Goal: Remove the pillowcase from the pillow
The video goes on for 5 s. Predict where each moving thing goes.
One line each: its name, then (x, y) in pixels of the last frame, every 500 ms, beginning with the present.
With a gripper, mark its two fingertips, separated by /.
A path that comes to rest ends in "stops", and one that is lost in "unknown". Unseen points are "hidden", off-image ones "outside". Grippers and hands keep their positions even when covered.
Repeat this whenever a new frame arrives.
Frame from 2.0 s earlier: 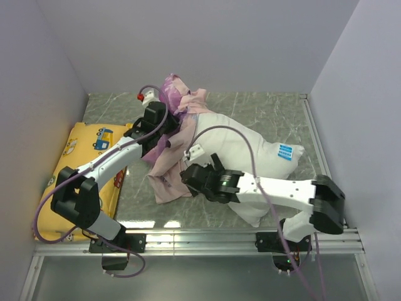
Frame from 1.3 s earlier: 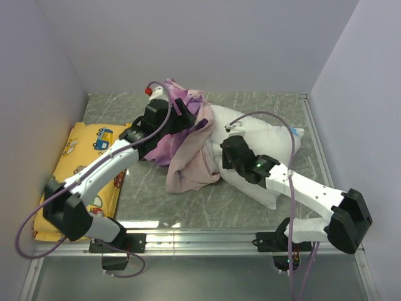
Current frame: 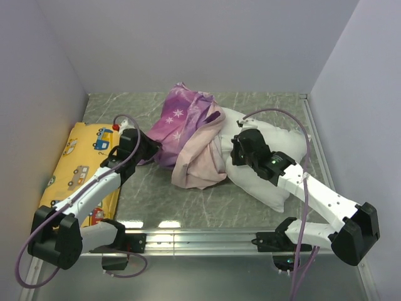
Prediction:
white pillow: (246, 150) (255, 149) (259, 147) (260, 147) (256, 149) (242, 151) (238, 152) (237, 153) (233, 158) (237, 158) (237, 159)
pink and purple pillowcase: (187, 136) (192, 138) (197, 140) (199, 141) (194, 136) (179, 138) (174, 137) (172, 137) (174, 140) (182, 149) (184, 147)
robot's left gripper: (160, 144)/(160, 144) (132, 122)/(132, 122) (135, 128)/(143, 119) (163, 163)/(176, 154) (160, 139)/(160, 139) (147, 140)/(147, 140) (141, 141)/(141, 141) (142, 140)/(142, 140) (143, 106)/(143, 106) (143, 119)/(158, 112) (178, 147)/(195, 148)
robot's right gripper: (232, 153)/(232, 153) (245, 148)/(245, 148) (261, 147)/(261, 147) (260, 148)/(260, 148) (256, 147)/(256, 147) (247, 146)/(249, 146) (217, 168)/(237, 159) (229, 167)/(229, 167) (244, 128)/(244, 128) (241, 135)/(241, 135) (241, 136)/(241, 136)

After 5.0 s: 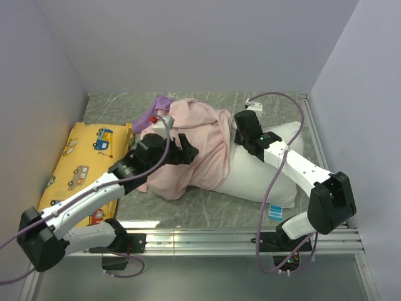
white pillow: (237, 159) (236, 164) (232, 162) (238, 156) (241, 147) (248, 146) (252, 147) (251, 148) (251, 149) (254, 147) (261, 143)
pink and purple pillowcase: (184, 147) (179, 142) (168, 143) (174, 145) (179, 147) (185, 147) (188, 146) (183, 144) (181, 144) (184, 143) (188, 142)
robot's left gripper: (180, 148)/(197, 150) (141, 129)/(141, 129) (152, 140)/(152, 140) (160, 140)/(160, 140) (144, 130)/(144, 130) (154, 130)/(168, 123) (186, 155)/(196, 154) (160, 148)/(160, 148) (170, 157)/(170, 157) (169, 157)/(169, 157) (167, 147)/(167, 147)
robot's right gripper: (242, 136)/(242, 136) (245, 137)/(245, 137) (234, 135)/(251, 136) (206, 152)/(226, 146) (230, 142)/(230, 142) (241, 142)/(241, 142) (243, 142)/(243, 142) (247, 140)/(247, 140) (218, 147)/(237, 144) (206, 156)/(206, 155) (230, 141)/(230, 141)

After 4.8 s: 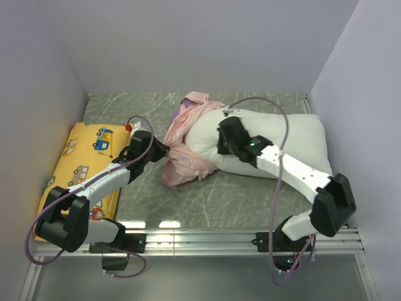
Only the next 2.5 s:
white pillow: (258, 144) (263, 142) (265, 143) (265, 135) (249, 146) (241, 150)
pink and purple pillowcase: (187, 140) (189, 144) (185, 153) (184, 158) (182, 166) (181, 169)
robot's left gripper: (167, 148)/(167, 148) (164, 146)/(164, 146) (147, 142)/(147, 142) (147, 145)/(147, 145) (155, 158)/(162, 153) (144, 152)/(158, 146)
robot's right gripper: (221, 145)/(221, 145) (230, 143)/(230, 143) (248, 131)/(248, 131) (266, 123)/(266, 123) (207, 130)/(207, 130) (201, 131)/(216, 132)

